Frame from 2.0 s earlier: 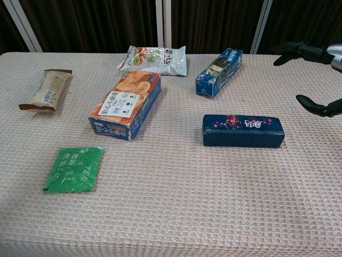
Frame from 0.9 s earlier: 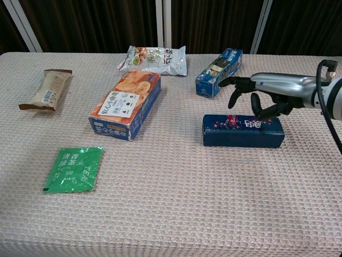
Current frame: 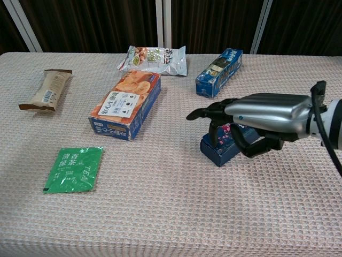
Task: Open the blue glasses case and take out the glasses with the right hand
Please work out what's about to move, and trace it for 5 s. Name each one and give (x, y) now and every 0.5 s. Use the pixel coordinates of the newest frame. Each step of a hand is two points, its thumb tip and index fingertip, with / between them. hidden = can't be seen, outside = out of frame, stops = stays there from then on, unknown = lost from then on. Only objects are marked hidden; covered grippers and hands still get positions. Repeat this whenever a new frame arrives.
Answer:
blue glasses case: (236, 136) (236, 136) (231, 135) (203, 128) (194, 134) (199, 135) (199, 135) (198, 135) (214, 135) (219, 130) (219, 133)
right robot hand: (233, 125)/(214, 146) (324, 121)/(285, 131) (282, 120)/(253, 134) (220, 103)/(195, 111) (198, 117)/(173, 126) (216, 133)/(198, 112) (216, 134)/(201, 116) (214, 133)/(201, 119) (225, 118)/(210, 115) (219, 109)/(203, 105) (244, 93)/(219, 100)

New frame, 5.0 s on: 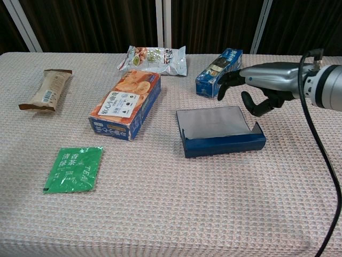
blue glasses case: (219, 133) (219, 133) (209, 150) (211, 155) (230, 159) (267, 165) (265, 164) (265, 164) (264, 163) (253, 153) (218, 125)
wire-rimmed glasses: hidden hidden (200, 154) (193, 156) (214, 153) (253, 147) (252, 146) (252, 146) (251, 146) (242, 134) (210, 107)
right robot hand: (244, 93)/(219, 100) (268, 121)/(244, 135) (232, 140)/(209, 155) (185, 129)/(168, 146) (209, 129)/(198, 144) (261, 114)/(250, 128) (249, 138)/(230, 126) (251, 137)/(236, 131) (250, 137)/(240, 134) (240, 125)/(232, 123) (210, 98)/(203, 94)

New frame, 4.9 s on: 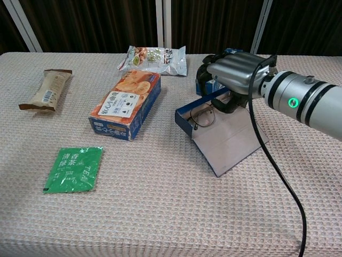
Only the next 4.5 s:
blue glasses case: (221, 128) (205, 112) (201, 113) (200, 119) stops
wire-rimmed glasses: (213, 109) (201, 97) (202, 115) (213, 141) (212, 141) (212, 141) (212, 141) (210, 135) (179, 145) (144, 173)
right robot hand: (212, 101)/(205, 97) (200, 87)/(194, 81) (196, 88)/(190, 82) (200, 102)/(194, 96) (211, 122)/(203, 113) (213, 134)/(207, 127) (211, 137)/(209, 134) (210, 132)/(209, 130) (178, 143)/(177, 141) (144, 172)/(142, 168)

